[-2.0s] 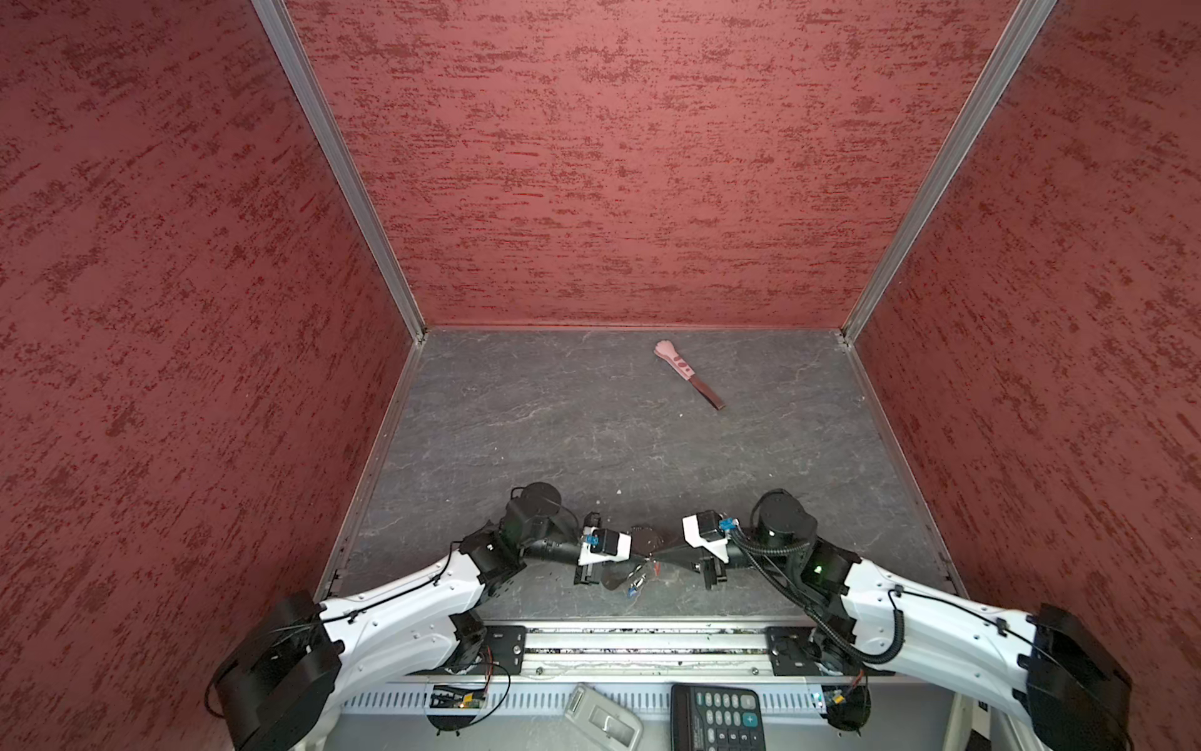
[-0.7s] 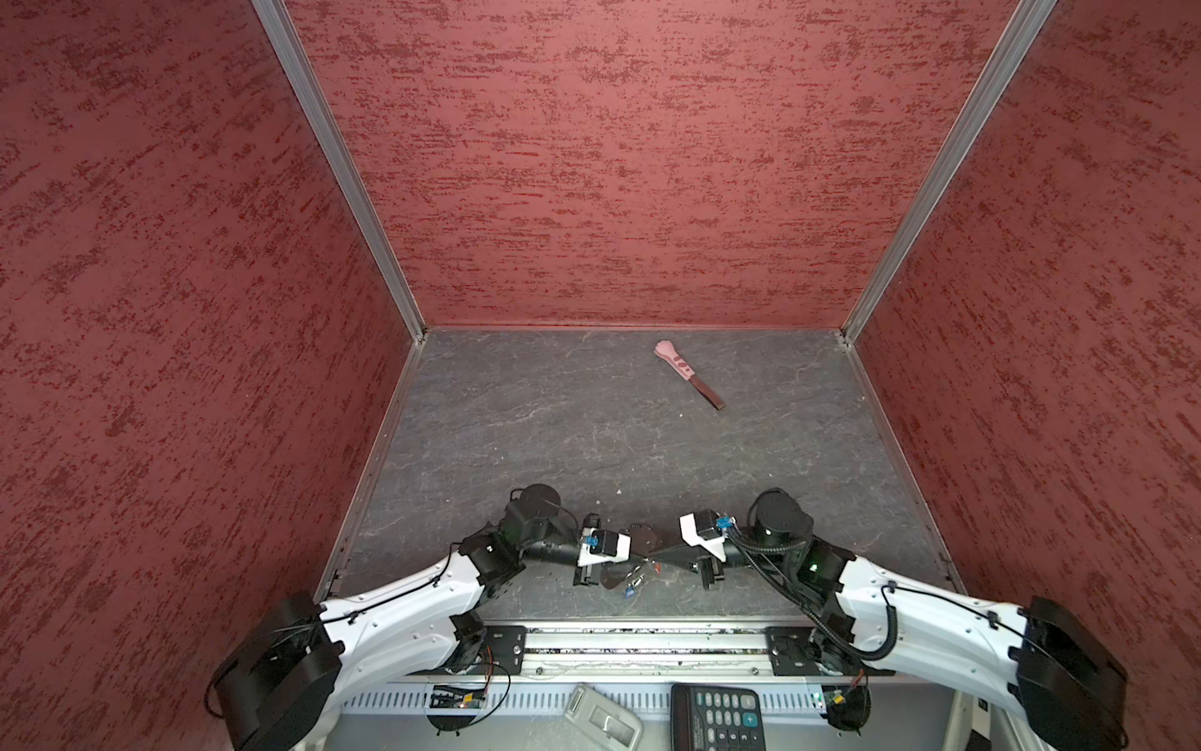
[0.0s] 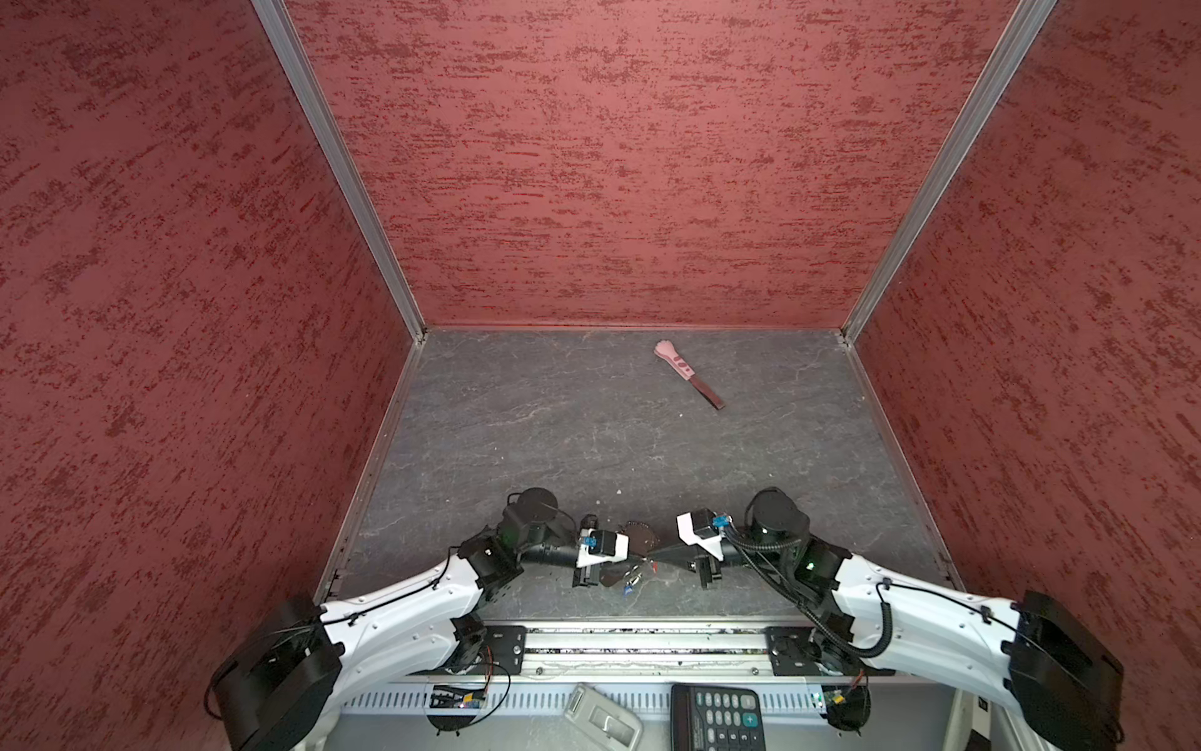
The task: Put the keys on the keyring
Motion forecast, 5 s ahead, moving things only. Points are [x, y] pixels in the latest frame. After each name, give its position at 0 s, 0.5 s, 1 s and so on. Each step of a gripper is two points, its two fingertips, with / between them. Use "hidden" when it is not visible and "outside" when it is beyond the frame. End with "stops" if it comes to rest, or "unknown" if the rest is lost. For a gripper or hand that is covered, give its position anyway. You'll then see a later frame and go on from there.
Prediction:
metal keyring with small rings: [631, 552] [629, 550] [629, 549] [629, 548] [627, 546] [627, 546] [628, 548] [629, 550] [630, 550] [642, 548] [648, 533]
key with red tag: [653, 563] [651, 562] [651, 560] [647, 558] [646, 556] [644, 554] [642, 555] [644, 558] [648, 556] [656, 548] [661, 531]
key with blue tag: [629, 584] [627, 581] [627, 577] [627, 575] [625, 575] [625, 575] [628, 576] [631, 578] [632, 574] [649, 564] [656, 546]
robot's left gripper: [643, 559]/[643, 560] [642, 556]/[642, 557] [641, 551]/[641, 551] [639, 548]/[639, 549] [638, 546]/[638, 546] [637, 545]/[637, 545] [637, 544]/[637, 545] [642, 554]/[642, 554] [642, 553]/[642, 553] [642, 526]/[642, 526] [644, 509]/[644, 510]
robot's right gripper: [647, 557]/[647, 557] [645, 555]/[645, 554] [644, 550]/[644, 550] [644, 548]/[644, 548] [643, 546]/[643, 546] [643, 545]/[643, 545] [642, 545]/[642, 545] [644, 554]/[644, 554] [649, 553]/[649, 553] [656, 536]/[656, 536] [660, 519]/[660, 519]

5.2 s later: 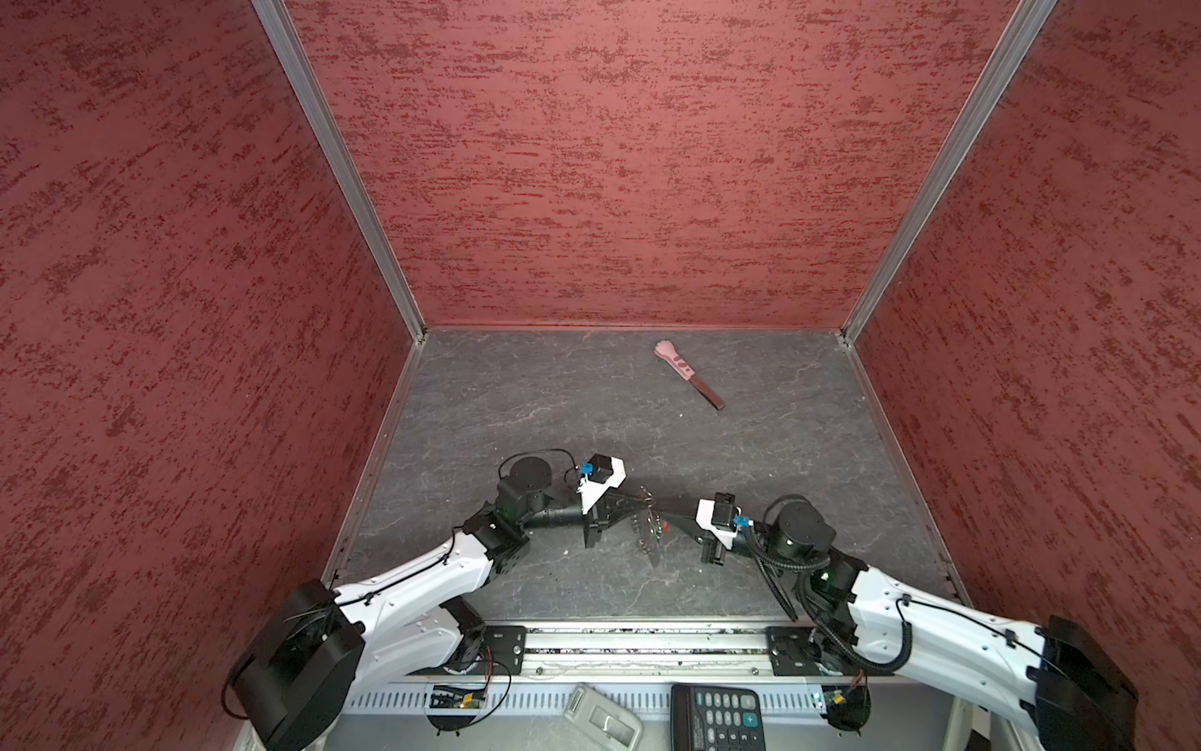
robot's left gripper: [647, 504]/[647, 504] [648, 505]/[648, 506] [649, 509]/[649, 509] [648, 509]/[648, 509] [650, 504]/[650, 504] [657, 486]/[657, 486] [661, 473]/[661, 474] [661, 479]/[661, 480] [662, 487]/[662, 488] stops
robot's right gripper: [660, 515]/[660, 515] [659, 508]/[659, 507] [658, 506]/[658, 506] [656, 505]/[657, 505] [655, 503]/[655, 503] [660, 488]/[660, 488] [660, 488]/[663, 482] [672, 488]/[680, 475] [667, 491]/[671, 482] [665, 477]/[666, 474] [668, 488]/[669, 484]

